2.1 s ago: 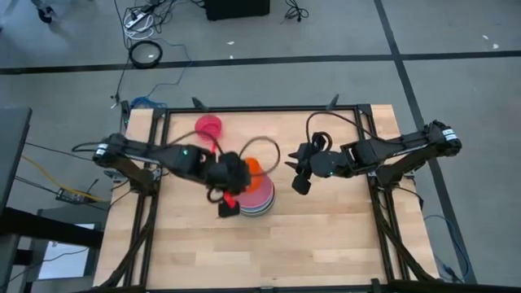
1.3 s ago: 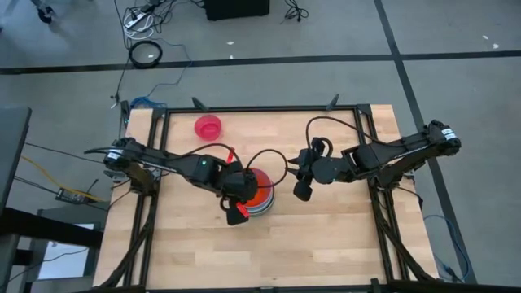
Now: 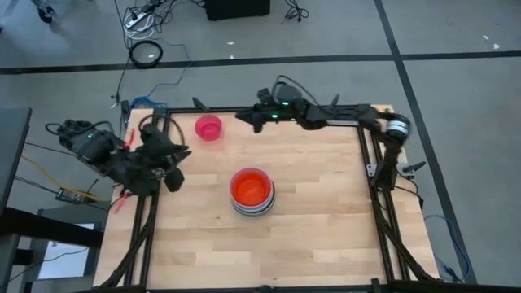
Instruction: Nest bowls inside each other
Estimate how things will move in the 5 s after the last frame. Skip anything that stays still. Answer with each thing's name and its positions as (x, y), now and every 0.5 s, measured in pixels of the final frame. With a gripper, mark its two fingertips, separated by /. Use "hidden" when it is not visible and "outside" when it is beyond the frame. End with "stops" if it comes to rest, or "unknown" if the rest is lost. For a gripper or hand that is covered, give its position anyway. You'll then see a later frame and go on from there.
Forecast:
robot's left gripper: (189, 148)/(191, 152) (185, 148)/(188, 152) (186, 155)/(189, 158) (186, 155)/(189, 158) (187, 155)/(189, 158) (187, 155)/(189, 158) (188, 156)/(190, 159) (188, 156)/(191, 160) (191, 160)/(193, 163) (196, 165)/(198, 168) (186, 152)/(188, 155)
robot's right gripper: (236, 115)/(238, 113) (226, 122)/(228, 119) (218, 126)/(221, 124) (219, 124)/(222, 121) (218, 123)/(224, 119) (218, 126)/(224, 123) (218, 129)/(224, 127) (218, 128)/(223, 126) (220, 133)/(225, 132) (219, 129)/(223, 129) (202, 141)/(205, 138)

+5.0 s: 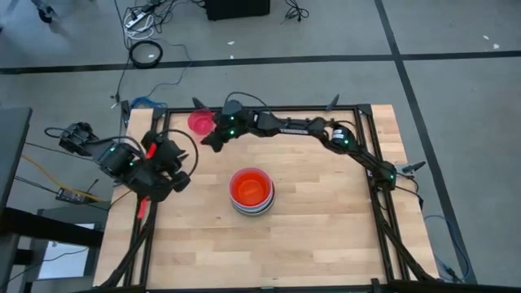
small pink bowl: (201, 122) (201, 122) (201, 122) (201, 122) (201, 122) (200, 122) (197, 124) (214, 126) (237, 163) (247, 182) (250, 187)
robot's left gripper: (186, 152)/(188, 155) (186, 138)/(189, 140) (195, 126)/(197, 128) (196, 135)/(198, 136) (203, 123)/(205, 125) (202, 127)/(206, 132) (205, 135)/(206, 137) (222, 133)/(222, 133) (244, 181)/(244, 181) (248, 195)/(248, 195) (247, 189)/(248, 197)
robot's right gripper: (202, 141)/(205, 138) (235, 124)/(237, 116) (283, 149)/(283, 139) (284, 155)/(285, 146) (283, 154)/(284, 145) (283, 154)/(284, 145) (283, 154)/(284, 145) (285, 155)/(286, 145) (286, 157)/(288, 148) (288, 165)/(289, 156) (289, 168)/(290, 158)

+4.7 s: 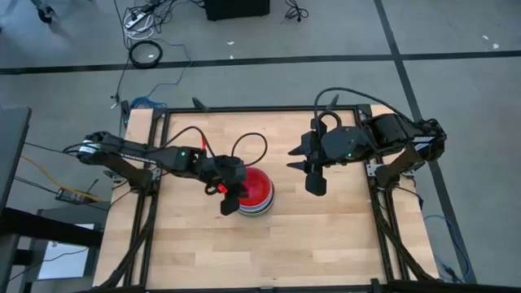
robot's left gripper: (248, 192)/(248, 196) (240, 191)/(240, 199) (180, 173)/(173, 183) (169, 169)/(162, 180) (163, 172)/(157, 182) (173, 178)/(168, 187) (180, 163)/(177, 173) (181, 148)/(181, 158) (184, 145)/(185, 154) (187, 159)/(186, 168) (185, 160)/(184, 169)
robot's right gripper: (288, 165)/(289, 156) (300, 179)/(299, 169) (304, 199)/(301, 187) (351, 152)/(346, 140) (375, 144)/(370, 133) (350, 155)/(348, 144) (338, 149)/(335, 139) (317, 146)/(315, 136) (307, 140)/(304, 131) (302, 143)/(299, 134) (321, 142)/(319, 133)

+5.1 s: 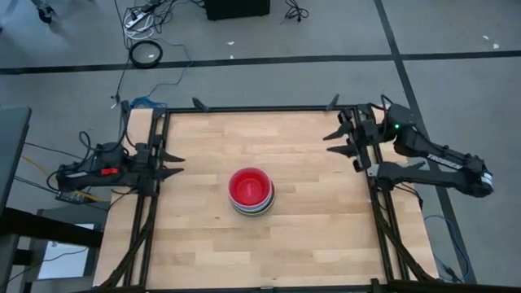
robot's left gripper: (185, 161)/(184, 170) (185, 162)/(184, 170) (185, 161)/(184, 169) (185, 160)/(184, 169) (185, 160)/(184, 168) (184, 157)/(183, 166) (198, 166)/(197, 174) (204, 170)/(204, 178) stops
robot's right gripper: (326, 147)/(323, 139) (337, 154)/(332, 145) (320, 168)/(315, 160) (335, 168)/(331, 160) (351, 165)/(348, 157) (346, 162)/(344, 154) (332, 169)/(330, 162) (326, 173)/(325, 165) stops

